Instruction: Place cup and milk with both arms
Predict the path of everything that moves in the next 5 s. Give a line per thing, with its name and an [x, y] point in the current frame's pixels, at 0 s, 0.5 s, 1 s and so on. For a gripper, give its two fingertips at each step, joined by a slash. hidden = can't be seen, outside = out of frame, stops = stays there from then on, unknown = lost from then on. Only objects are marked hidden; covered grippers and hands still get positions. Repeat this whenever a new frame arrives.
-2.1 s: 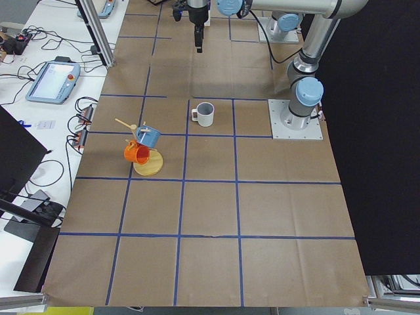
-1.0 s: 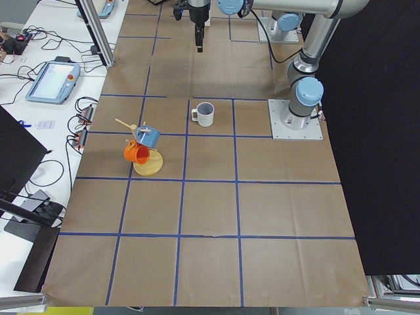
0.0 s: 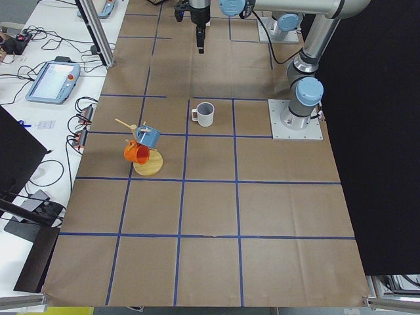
white mug: [204, 115] [204, 115] [204, 115] [204, 115] [204, 115] [204, 115] [204, 115] [203, 115] [200, 112] [188, 95] [176, 78]
robot's left gripper: [202, 53]/[203, 40] [201, 60]/[201, 47] [204, 71]/[203, 56] [207, 96]/[206, 82] [208, 112]/[206, 97] [204, 121]/[203, 107] [204, 123]/[203, 109] [205, 121]/[204, 115] [205, 119]/[204, 118] [189, 103]/[189, 103] [171, 75]/[171, 74]

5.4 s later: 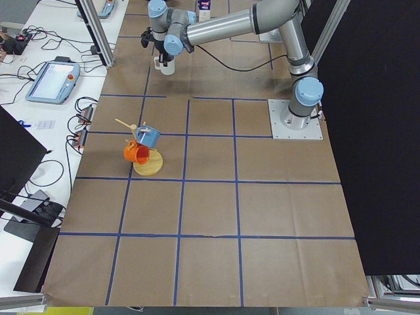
robot's left gripper: [167, 66]/[167, 66] [165, 63]/[165, 63] [166, 64]/[166, 64] [167, 65]/[167, 65] [167, 65]/[167, 65] [166, 65]/[167, 64] [166, 66]/[168, 58] [175, 54]/[178, 42] [202, 49]/[203, 35] [210, 48]/[209, 35] [212, 50]/[211, 36]

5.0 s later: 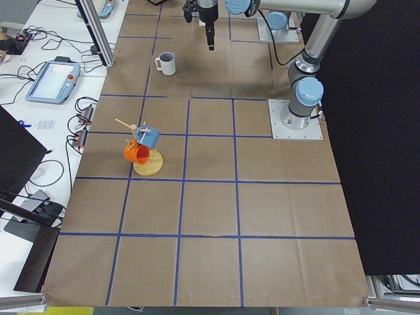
blue and white milk carton: [205, 11] hidden hidden hidden hidden hidden hidden [164, 38] [165, 41] stops
robot's left gripper: [212, 50]/[211, 36] [207, 51]/[207, 37] stops
robot's right gripper: outside [206, 2]/outside [205, 1]/outside outside outside outside [162, 16]/[163, 11] [163, 34]/[164, 29] [164, 39]/[165, 34] [162, 37]/[164, 27] [163, 23]/[165, 14]

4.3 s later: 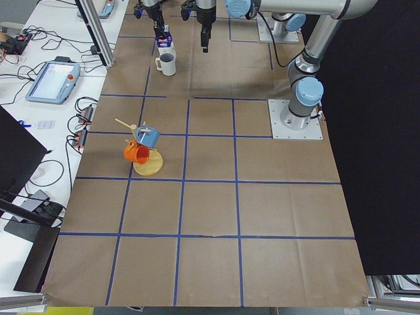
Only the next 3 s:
robot's right gripper: [164, 39]/[165, 32] [161, 30]/[163, 21] [168, 9]/outside outside outside outside outside

